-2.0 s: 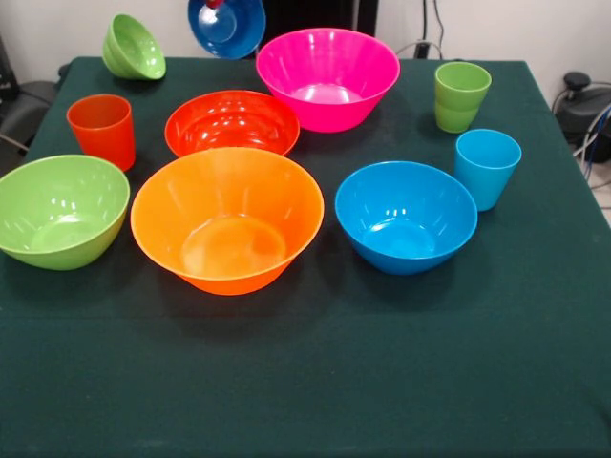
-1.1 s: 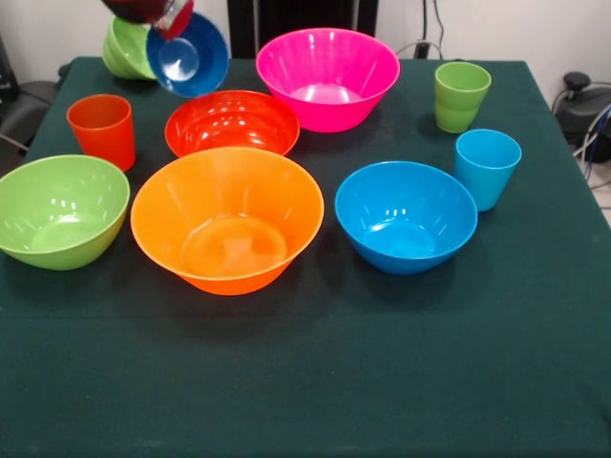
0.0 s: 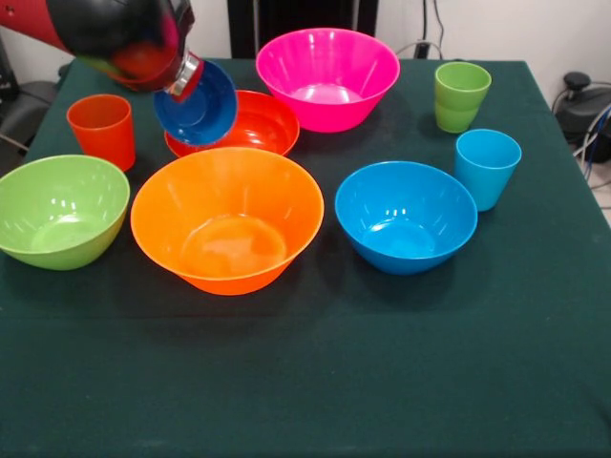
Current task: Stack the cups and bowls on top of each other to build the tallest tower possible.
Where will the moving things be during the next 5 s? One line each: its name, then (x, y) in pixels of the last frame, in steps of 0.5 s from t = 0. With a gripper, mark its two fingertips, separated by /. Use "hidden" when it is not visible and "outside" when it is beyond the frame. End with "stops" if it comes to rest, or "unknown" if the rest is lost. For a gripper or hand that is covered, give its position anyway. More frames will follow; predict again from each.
small dark blue bowl: (196, 103) (197, 116) (208, 121) stops
red cup: (103, 133) (103, 133) (103, 133) (103, 133) (103, 133) (105, 129) (107, 128) (106, 129) (103, 133) (103, 142) (115, 156)
gripper: (166, 81)/(166, 81) (161, 100)/(157, 97) (169, 113)/(140, 95) (161, 129)/(132, 111) (151, 141)/(125, 124) (139, 135)/(139, 135) (140, 136)/(140, 136) (139, 147)/(138, 146) (145, 175)/(119, 159) (145, 178)/(119, 162) (138, 162)/(130, 158)

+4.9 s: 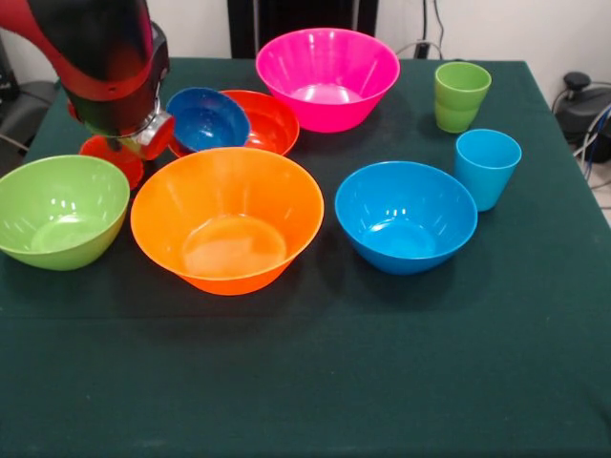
small dark blue bowl: (208, 121) (209, 121) (209, 121) (208, 122) (217, 122) (228, 121) (232, 121) stops
red cup: (112, 155) (130, 161) (141, 165) (140, 165) (152, 154) (163, 144) (166, 141) (166, 140) (162, 141) (153, 142) (149, 143)
shallow red bowl: (232, 130) (232, 130) (232, 130) (232, 130) (241, 127) (252, 125) stops
large pink bowl: (327, 79) (327, 79) (327, 79) (327, 79) (334, 76) (342, 74) stops
gripper: (144, 166)/(125, 155) (130, 157)/(130, 157) (129, 161)/(128, 160) (144, 170)/(114, 153) (165, 163)/(139, 146) (184, 147)/(164, 133) (170, 131)/(170, 131) (171, 131)/(171, 131) (180, 110)/(180, 110) (123, 103)/(123, 103) (50, 147)/(24, 132)

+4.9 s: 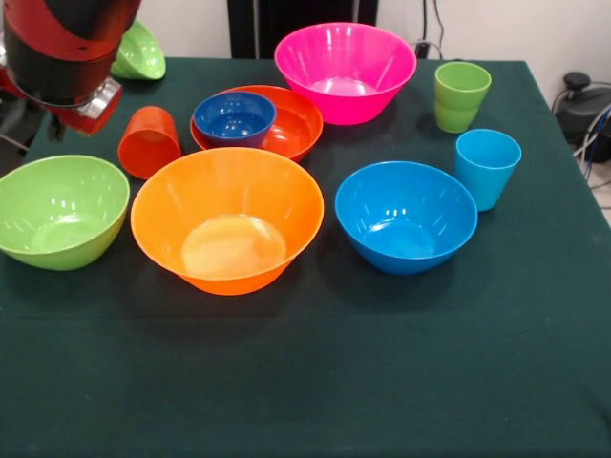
gripper: (53, 131)/(52, 130) (45, 152)/(5, 130) (27, 177)/outside outside outside (16, 296)/(16, 296) (47, 298)/(11, 284) (78, 281)/(40, 267) (122, 237)/(80, 222) (104, 233)/(60, 217) (73, 258)/(35, 244)

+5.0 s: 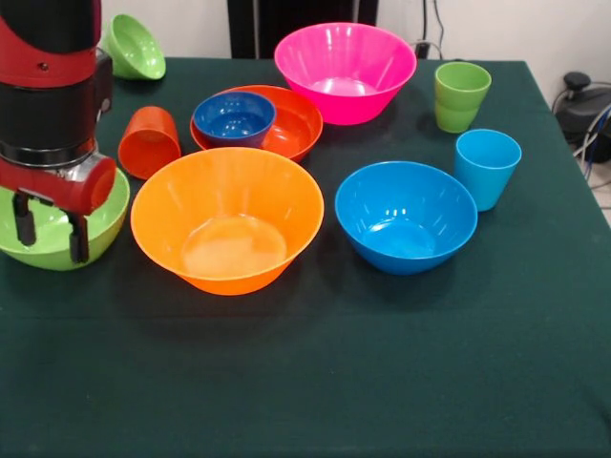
shallow red bowl: (256, 125) (256, 125) (257, 121) (258, 114) stops
large orange bowl: (227, 219) (227, 219) (242, 210) (267, 195) (270, 194) (270, 194) (270, 194) (275, 193) (284, 190) stops
light blue bowl: (406, 218) (406, 218) (412, 217) (424, 216) (427, 216) (427, 216) (427, 216) (431, 216) (438, 218) stops
gripper: (75, 259)/(37, 245) (120, 276)/(83, 265) (150, 279)/(112, 270) (194, 206)/(156, 197) (190, 159)/(152, 149) (188, 164)/(149, 154) (175, 209)/(137, 199) (192, 231)/(156, 223) (198, 235)/(164, 227) (197, 234)/(162, 226) (181, 189)/(144, 179)

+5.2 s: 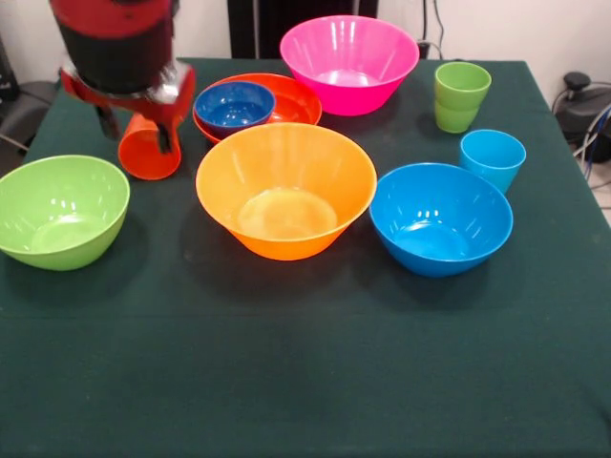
small dark blue bowl: (234, 111) (234, 111) (234, 111) (234, 111) (234, 111) (234, 111) (234, 111) (234, 111) (234, 111) (223, 99) (207, 83)
shallow red bowl: (257, 112) (257, 112) (257, 112) (257, 112) (257, 112) (257, 112) (257, 112) (257, 112) (257, 112) (244, 98) (229, 87)
large orange bowl: (286, 190) (286, 190) (286, 190) (286, 190) (286, 190) (286, 190) (286, 190) (286, 190) (289, 189) (284, 168) (283, 143)
gripper: (165, 155)/(126, 144) (107, 128)/(67, 115) (59, 159)/(25, 148) (90, 167)/(58, 159) (110, 175)/(76, 168) (115, 178)/(81, 172) (142, 177)/(108, 173) (203, 171)/(171, 171) (263, 143)/(237, 147) (262, 117)/(233, 121) (218, 120)/(186, 120)

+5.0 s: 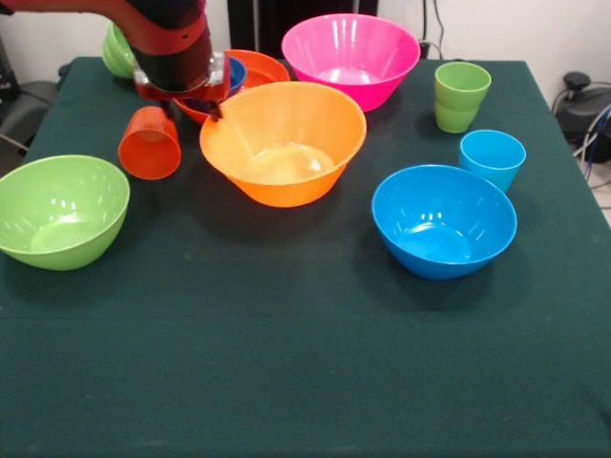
red cup: (149, 143) (128, 143) (111, 141) (109, 136) (105, 125) (125, 101) (138, 92) (139, 92) (139, 92) hidden (141, 91)
large orange bowl: (283, 143) (242, 137) (213, 145) (203, 147) (187, 151) (183, 152) (183, 152) (183, 152) (183, 152) (183, 152) (166, 160)
large green bowl: (59, 212) (59, 212) (59, 212) (57, 213) (53, 215) (52, 216) (52, 216) (52, 216) (52, 216) (52, 216) (29, 222)
gripper: (218, 120)/(186, 120) (164, 141)/(164, 141) (141, 136)/(141, 136) (138, 118)/(138, 118) (140, 51)/(140, 51) (127, 16)/(127, 16) (127, 33)/(92, 23) (121, 98)/(80, 87) (138, 155)/(103, 144) (134, 180)/(101, 170) (95, 180)/(64, 169)

